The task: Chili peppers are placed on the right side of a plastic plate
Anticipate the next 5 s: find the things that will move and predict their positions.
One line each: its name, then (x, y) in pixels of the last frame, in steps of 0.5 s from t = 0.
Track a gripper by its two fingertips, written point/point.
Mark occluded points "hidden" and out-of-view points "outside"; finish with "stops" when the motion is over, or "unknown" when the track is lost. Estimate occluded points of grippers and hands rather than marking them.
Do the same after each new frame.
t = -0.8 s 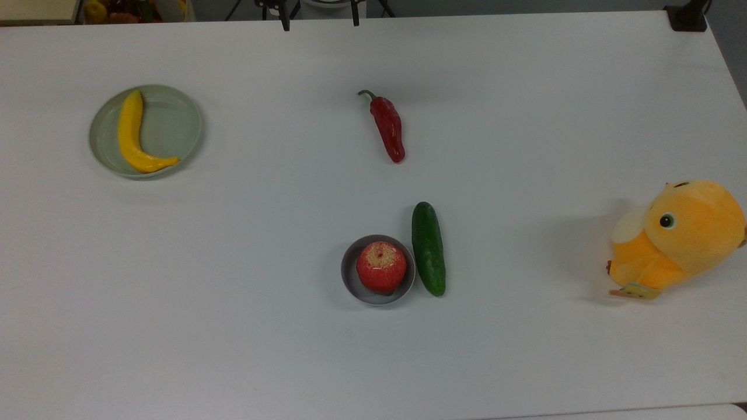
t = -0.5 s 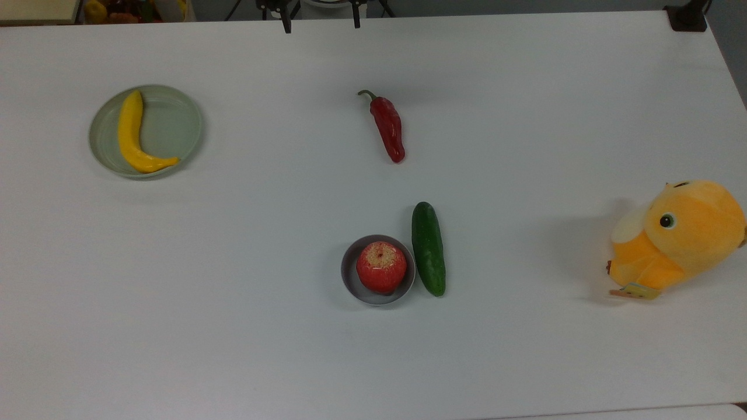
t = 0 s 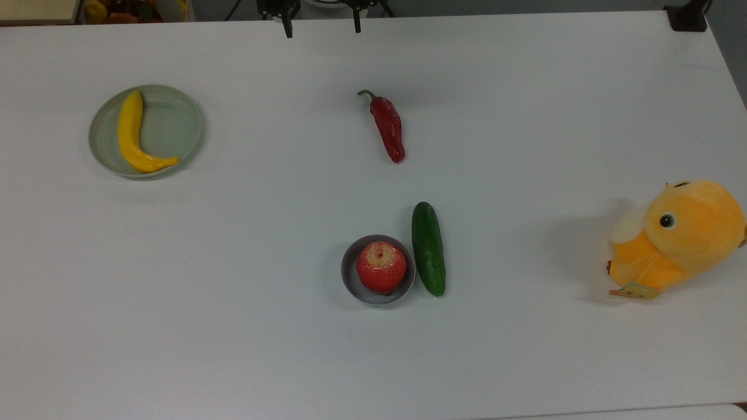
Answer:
red chili pepper: (386, 126) (386, 126) (386, 126) (386, 126) (386, 126) (386, 126) (386, 127) (381, 128) (332, 125) (238, 116) (131, 111)
black robot gripper: (289, 37)/(358, 33) (289, 40)/(358, 34) (289, 44)/(357, 38) (308, 59)/(374, 47) (331, 79)/(391, 63) (358, 115)/(406, 102) (368, 123)/(400, 114) (369, 123)/(392, 116) (320, 118)/(345, 112) (225, 108)/(254, 105) (119, 103)/(149, 101)

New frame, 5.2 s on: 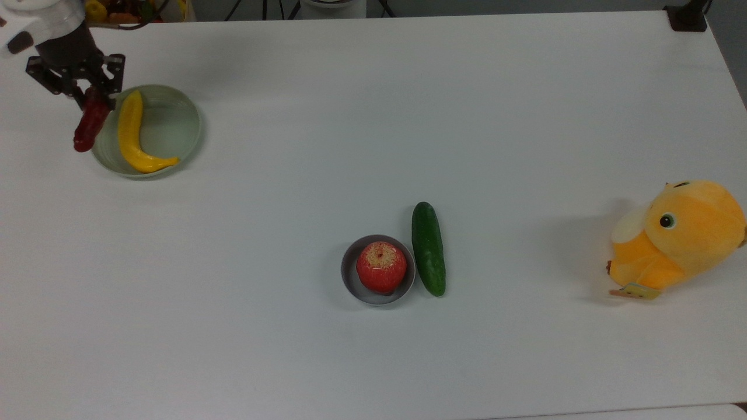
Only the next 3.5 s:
red chili pepper: (93, 116) (65, 131) (60, 139) stops
black robot gripper: (84, 108)/(112, 107) (56, 123)/(84, 124) (39, 123)/(81, 125) (8, 98)/(66, 92) (0, 64)/(60, 58) outside outside (265, 23)/(337, 25)

